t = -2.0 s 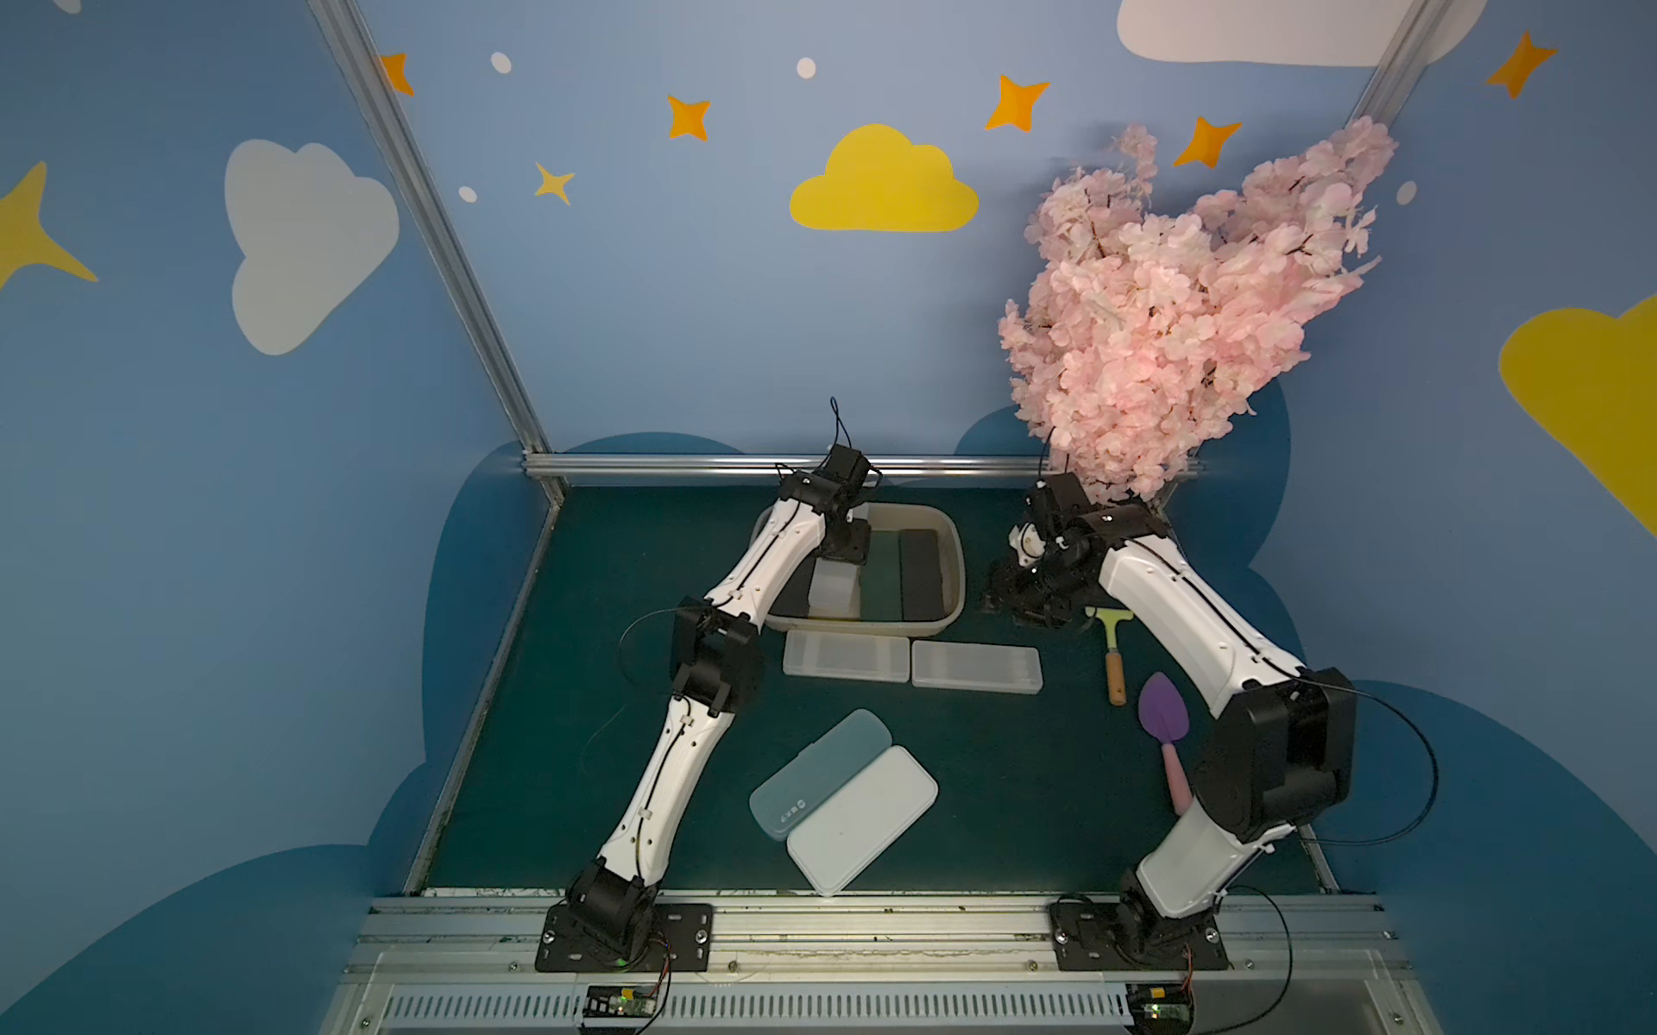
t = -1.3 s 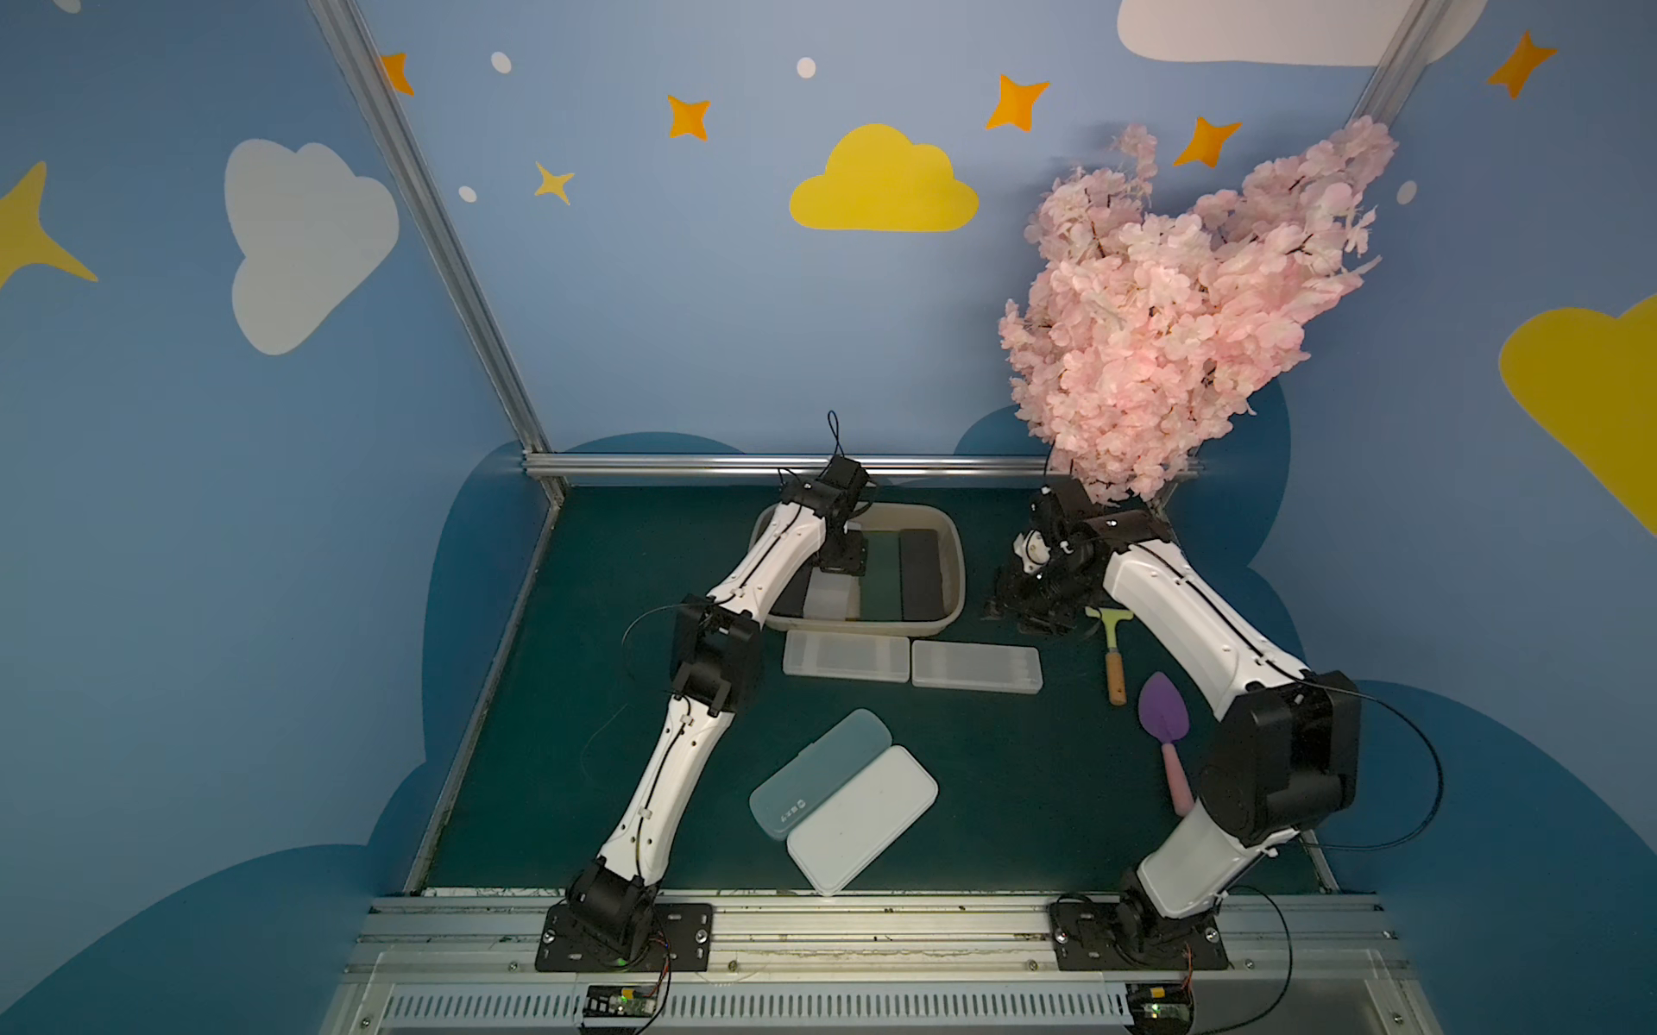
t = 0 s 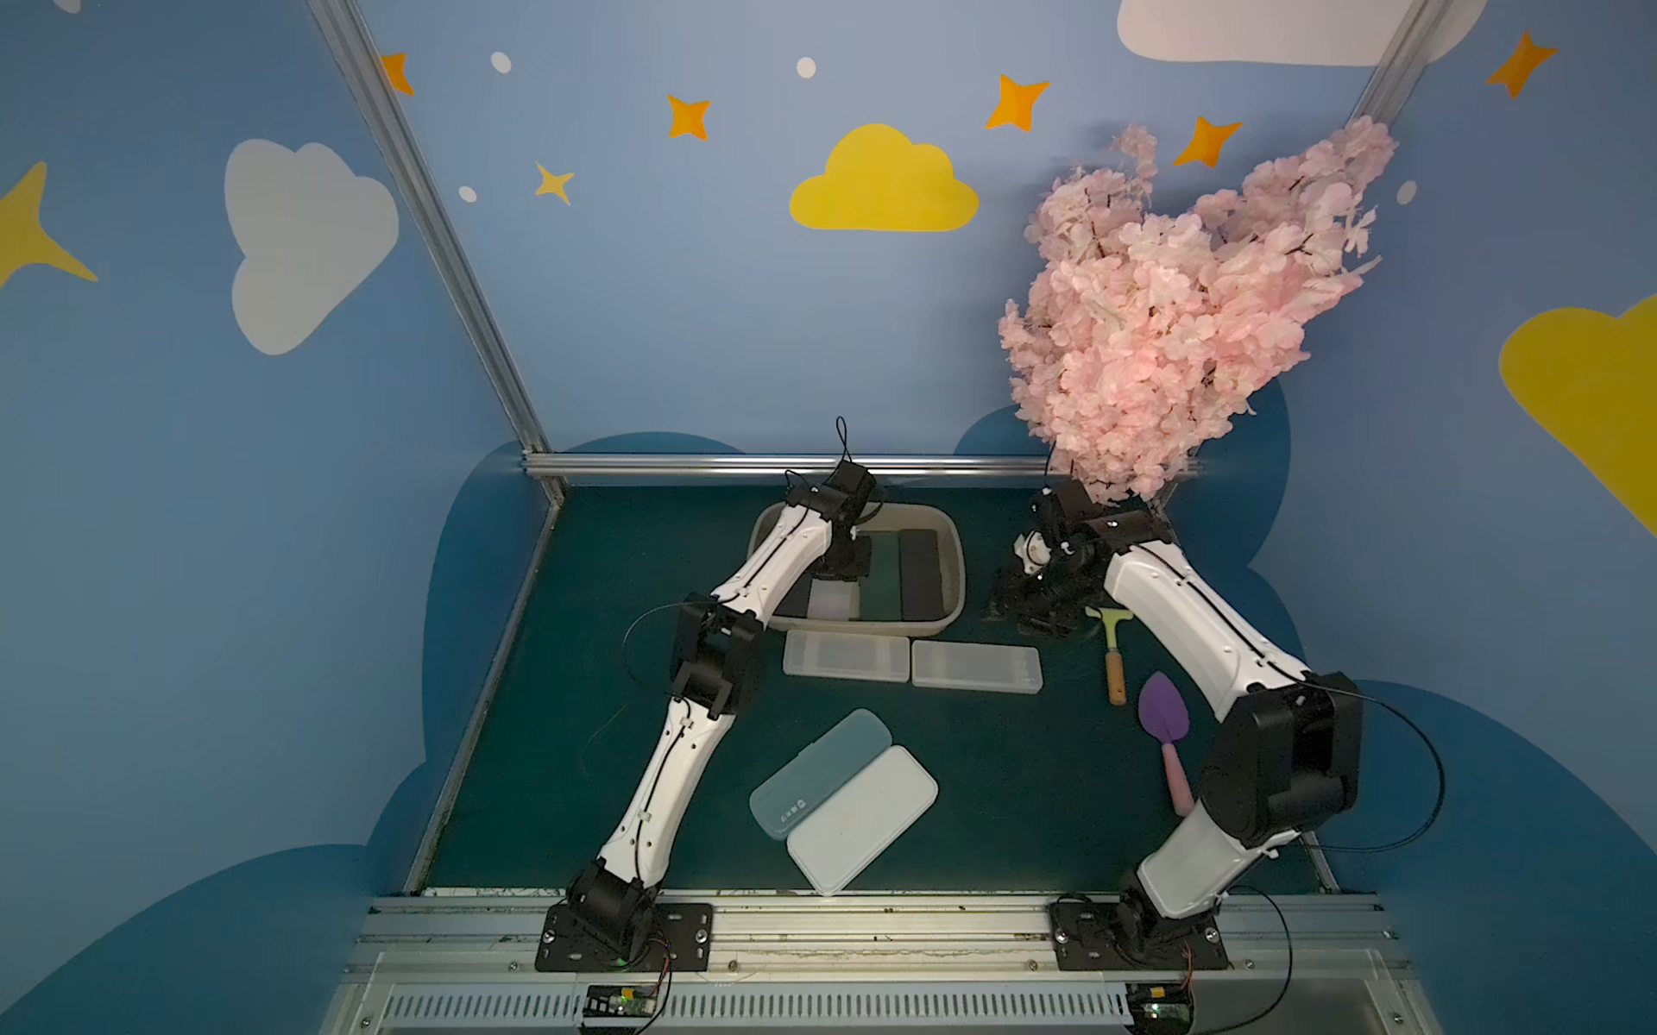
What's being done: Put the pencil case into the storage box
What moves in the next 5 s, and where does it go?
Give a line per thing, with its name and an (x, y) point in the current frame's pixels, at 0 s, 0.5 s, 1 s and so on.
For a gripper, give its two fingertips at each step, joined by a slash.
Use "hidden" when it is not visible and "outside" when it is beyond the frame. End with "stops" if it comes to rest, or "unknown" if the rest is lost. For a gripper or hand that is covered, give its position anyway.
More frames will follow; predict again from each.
robot's left gripper: (841, 574)/(851, 574) (840, 575)/(852, 576) (822, 532)/(861, 538) (729, 639)/(762, 636) (798, 744)/(829, 742) (832, 796)/(864, 795) (832, 798)/(859, 796) (843, 800)/(867, 799) (852, 809)/(876, 808) stops
robot's right gripper: (983, 614)/(1020, 626) (985, 613)/(1022, 626) (990, 608)/(1028, 624) (972, 728)/(1006, 759) (928, 785)/(958, 830) (891, 789)/(920, 837) (862, 792)/(880, 829) (907, 766)/(920, 792) (906, 778)/(928, 814) (894, 780)/(916, 812) (890, 783)/(918, 815)

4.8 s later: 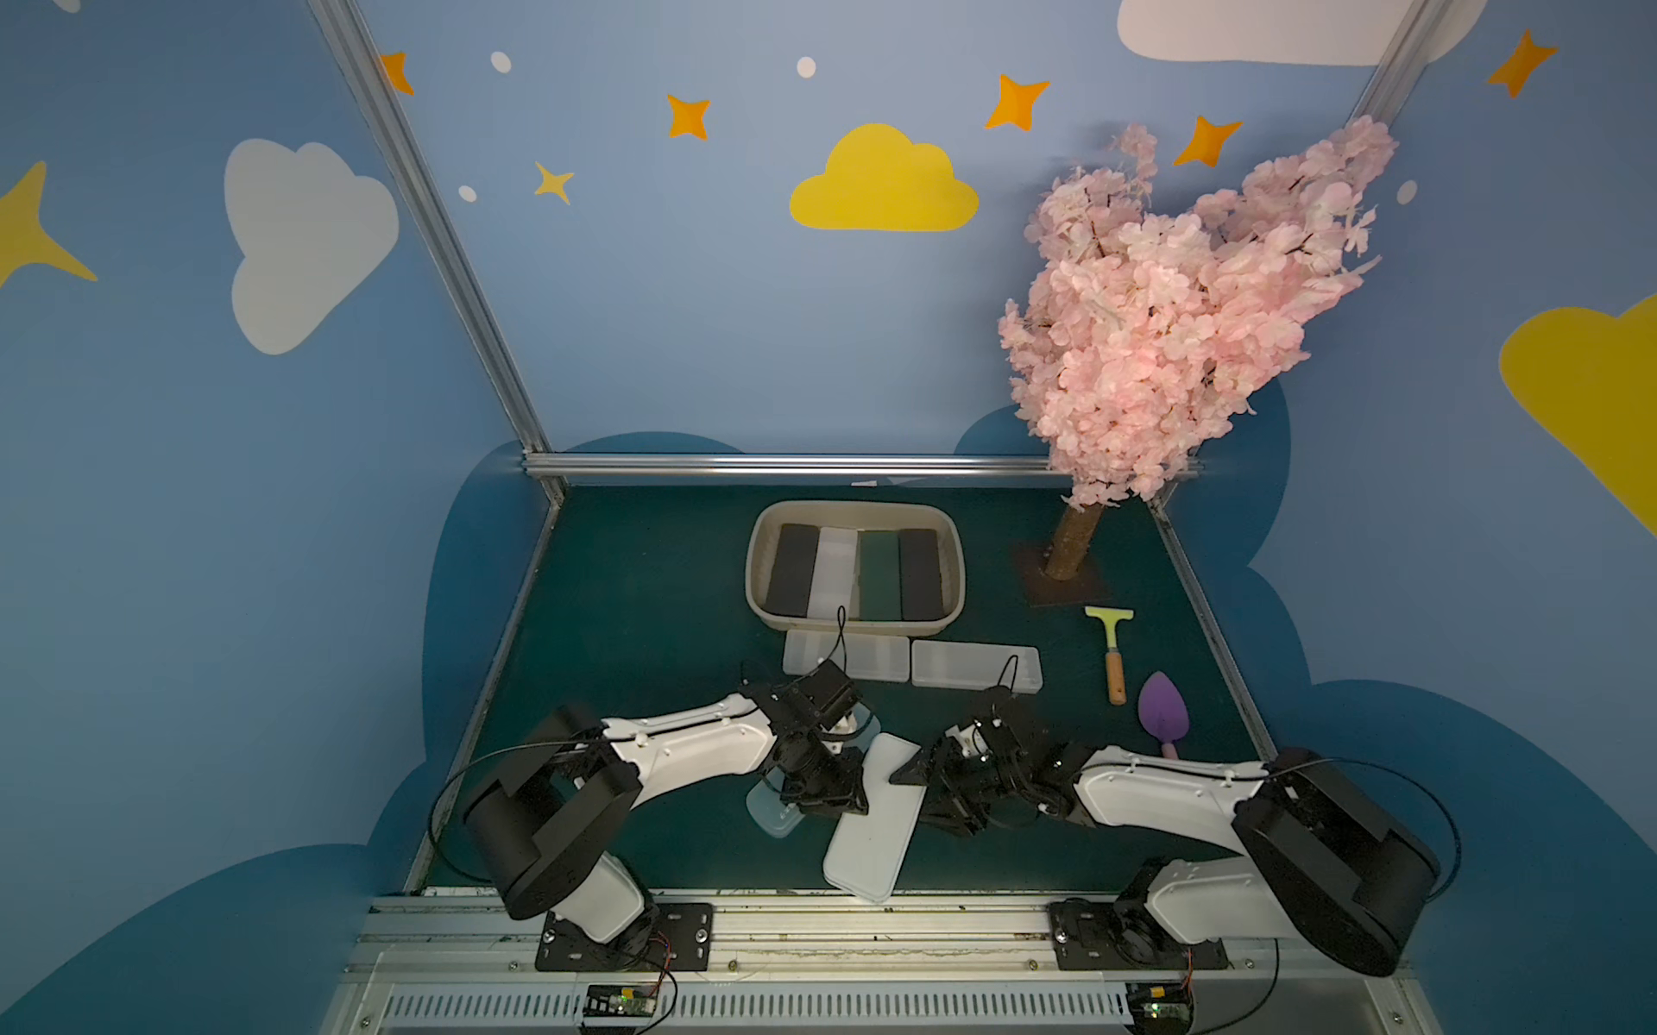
pale blue pencil case: (878, 818) (880, 818) (886, 815) (902, 817) (908, 817) (914, 790) (950, 681) (883, 525) (821, 520) (806, 540) (795, 561)
robot's left gripper: (853, 812)/(872, 811) (858, 814)/(875, 812) (861, 816)/(875, 813) (872, 818)/(885, 815) (882, 819)/(895, 816) (877, 816)/(893, 812) (841, 689)/(882, 684) (729, 643)/(772, 625) (705, 661)/(748, 640) (697, 663)/(739, 641) (693, 667)/(734, 644)
robot's right gripper: (891, 780)/(915, 813) (886, 789)/(916, 816) (891, 796)/(916, 815) (904, 796)/(930, 816) (900, 802)/(925, 822) (910, 800)/(920, 807) (946, 663)/(954, 672) (876, 513)/(881, 522) (815, 506)/(821, 516) (804, 525)/(810, 534) (791, 551)/(798, 560)

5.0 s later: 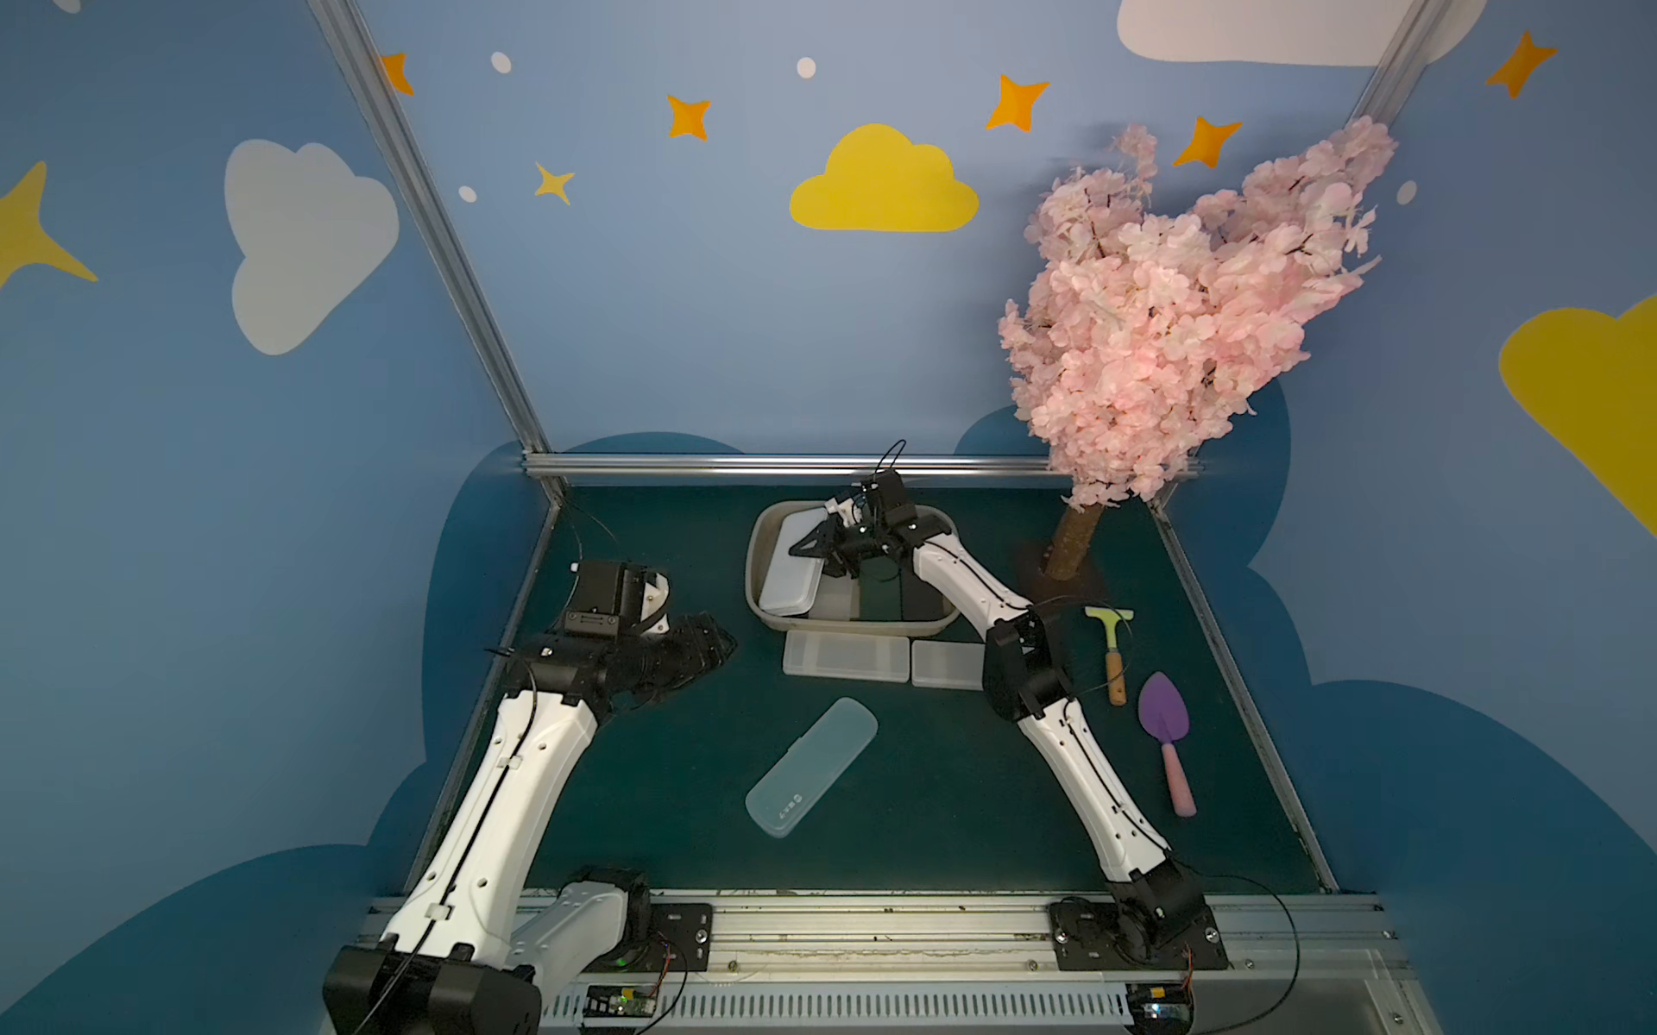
teal pencil case: (810, 766) (810, 766) (810, 766) (810, 766) (810, 766) (810, 766) (810, 766) (810, 766) (810, 766) (811, 755) (814, 699)
robot's left gripper: (693, 667)/(734, 644) (688, 667)/(730, 642) (688, 667)/(729, 642) (689, 666)/(729, 642) (690, 669)/(729, 645) (688, 675)/(727, 650) (689, 676)/(729, 653) (774, 720)/(828, 729) (793, 731)/(847, 767) (802, 734)/(852, 773) (810, 734)/(849, 767)
robot's right gripper: (791, 551)/(798, 560) (785, 545)/(804, 567) (827, 525)/(848, 544) (832, 549)/(832, 549) (843, 557)/(843, 557) (815, 568)/(815, 568) (828, 544)/(851, 562) (904, 531)/(935, 547) (974, 579)/(1007, 598) (985, 585)/(1019, 604) (985, 588)/(1019, 607)

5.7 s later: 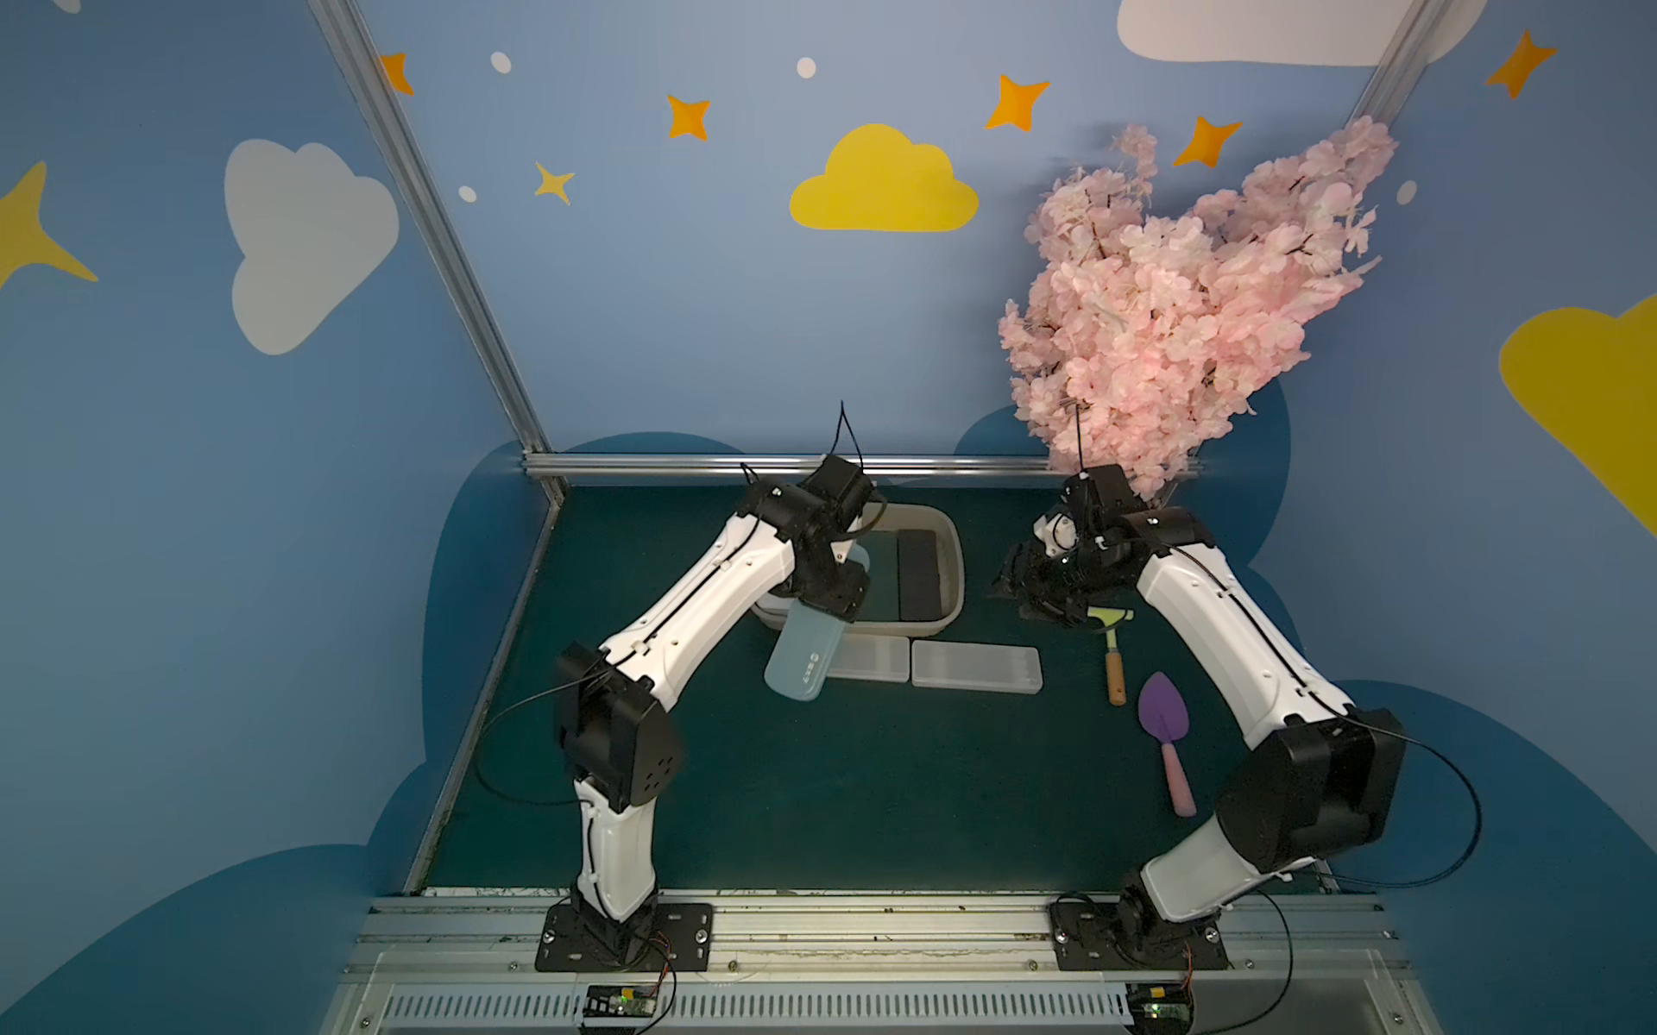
teal pencil case: (818, 621) (840, 558) stops
translucent white pencil case: (976, 668) (976, 668) (976, 668) (976, 668) (976, 668) (976, 669) (976, 676) (967, 703) (953, 737) stops
robot's left gripper: (807, 593)/(854, 611) (827, 530)/(869, 536) (832, 541)/(872, 544) (821, 551)/(870, 559) (833, 539)/(884, 548) (790, 522)/(842, 530) (729, 564)/(781, 570) (719, 568)/(771, 573) (699, 572)/(754, 577) (688, 589)/(744, 594) (683, 591)/(738, 596)
robot's right gripper: (988, 590)/(1021, 609) (977, 599)/(1008, 620) (966, 594)/(996, 615) (963, 598)/(993, 619) (963, 598)/(994, 620) (1002, 610)/(1002, 610) (1000, 623)/(1000, 623) (987, 697)/(987, 697) (953, 672)/(998, 678) (933, 743)/(975, 711) (931, 746)/(964, 699)

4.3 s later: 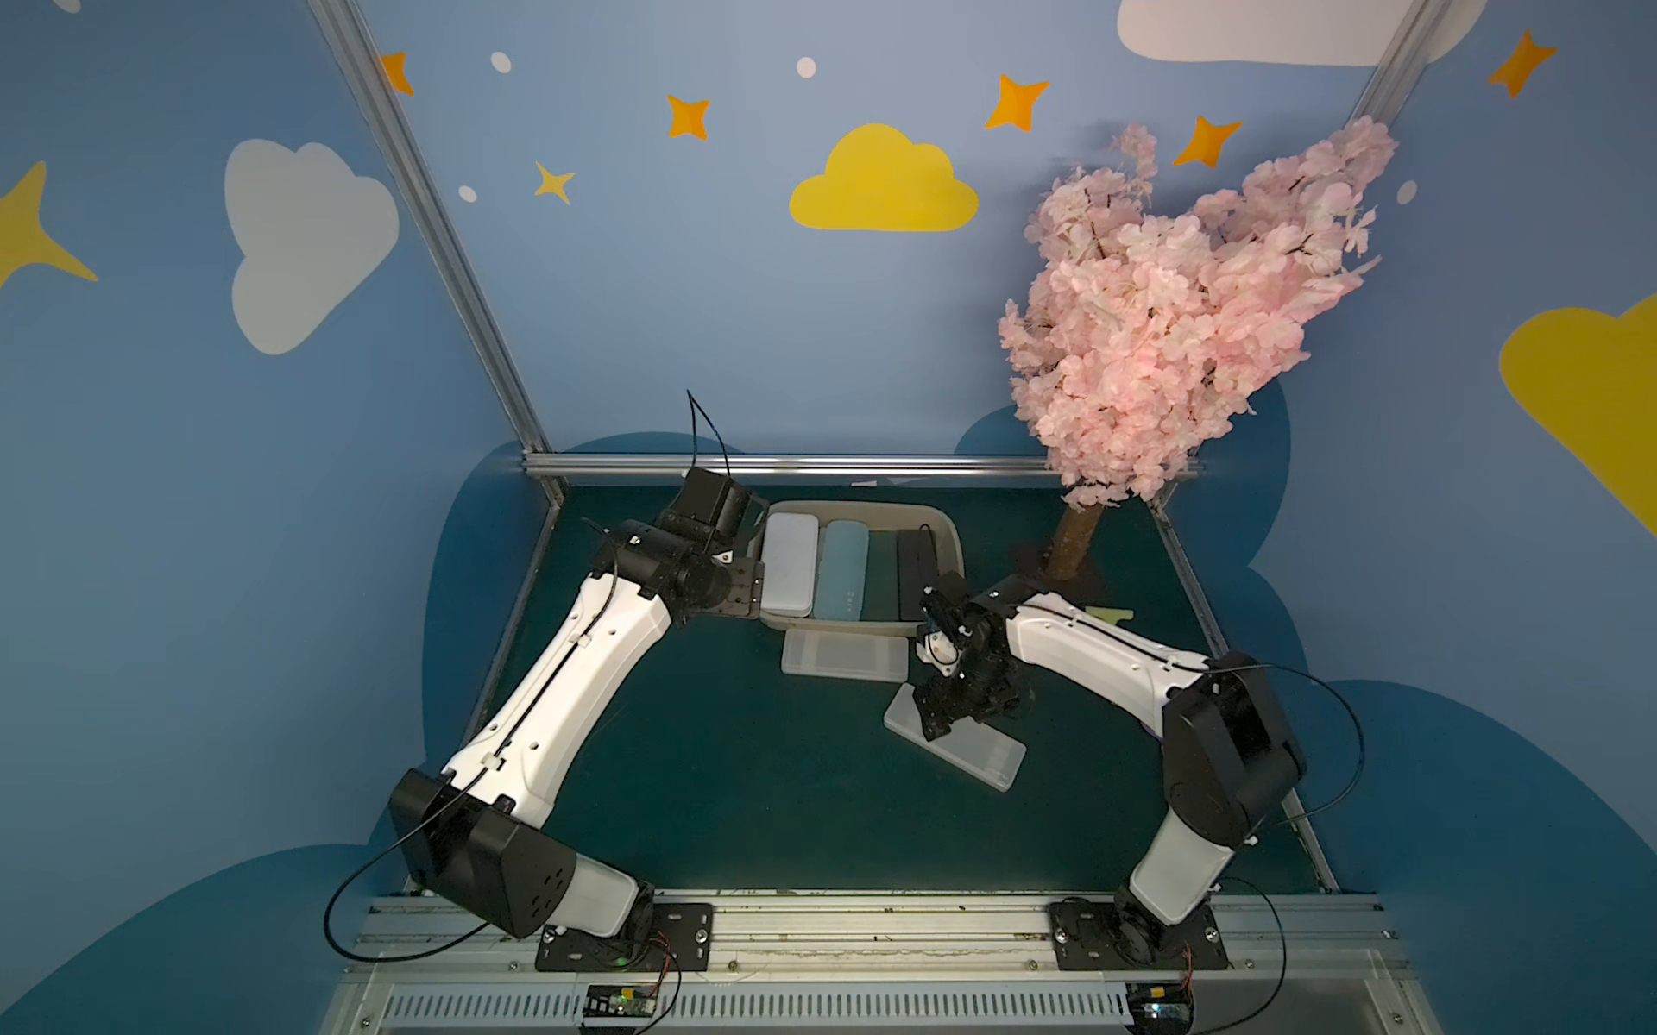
translucent white pencil case: (953, 737) (953, 737) (953, 737) (956, 735) (955, 697) (929, 574) (912, 561) (896, 565) (887, 567) stops
robot's right gripper: (930, 734)/(976, 717) (933, 744)/(969, 698) (928, 754)/(962, 710) (931, 745)/(961, 716) (926, 703)/(960, 676) (900, 556)/(941, 546) (891, 544)/(931, 545) (875, 552)/(914, 559) (862, 548)/(908, 559) (850, 544)/(894, 558) (857, 558)/(906, 570)

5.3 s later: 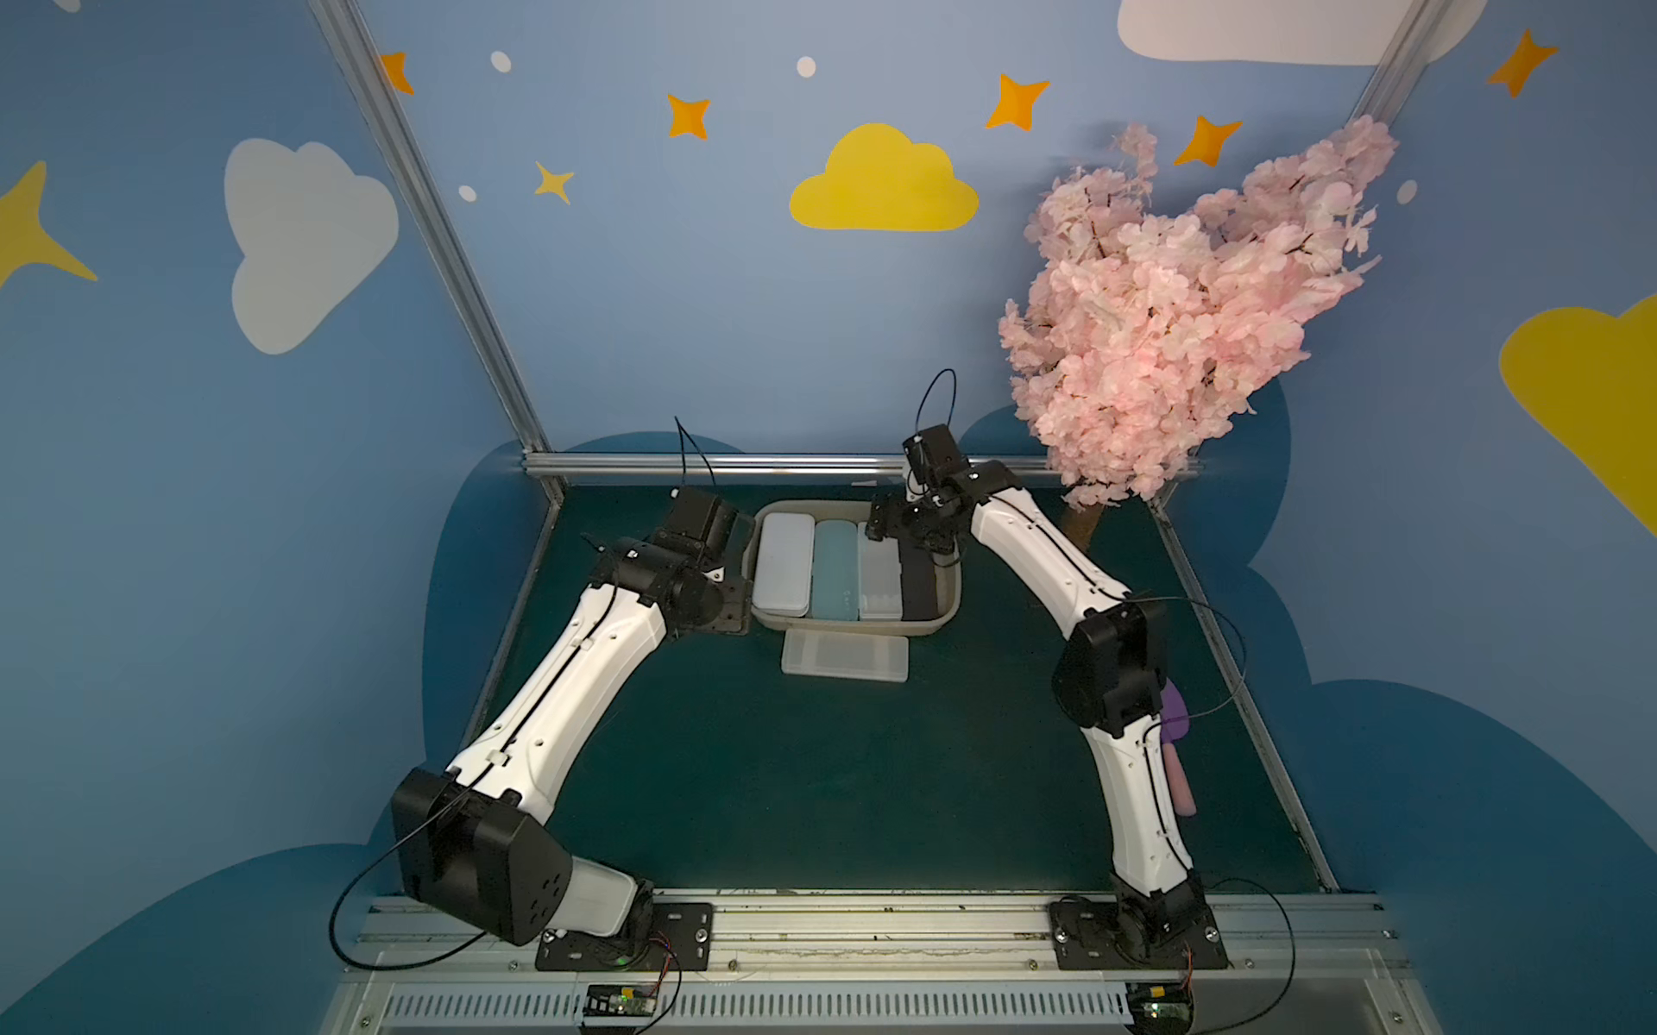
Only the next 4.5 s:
translucent white pencil case: (847, 655) (847, 655) (847, 655) (845, 655) (839, 655) (814, 656) (795, 657) stops
robot's left gripper: (691, 608)/(740, 610) (743, 670)/(747, 669) (746, 674)/(748, 673) (722, 671)/(725, 670) (715, 676)/(719, 674) (703, 688)/(709, 685) (686, 694)/(696, 689) (675, 696)/(701, 684) stops
robot's right gripper: (870, 529)/(917, 539) (941, 607)/(941, 607) (917, 637)/(917, 637) (915, 635)/(915, 635) (911, 651)/(911, 651) (870, 682)/(870, 682) (819, 686)/(837, 691) (795, 709)/(835, 675) (808, 691)/(838, 645) (797, 687)/(827, 642)

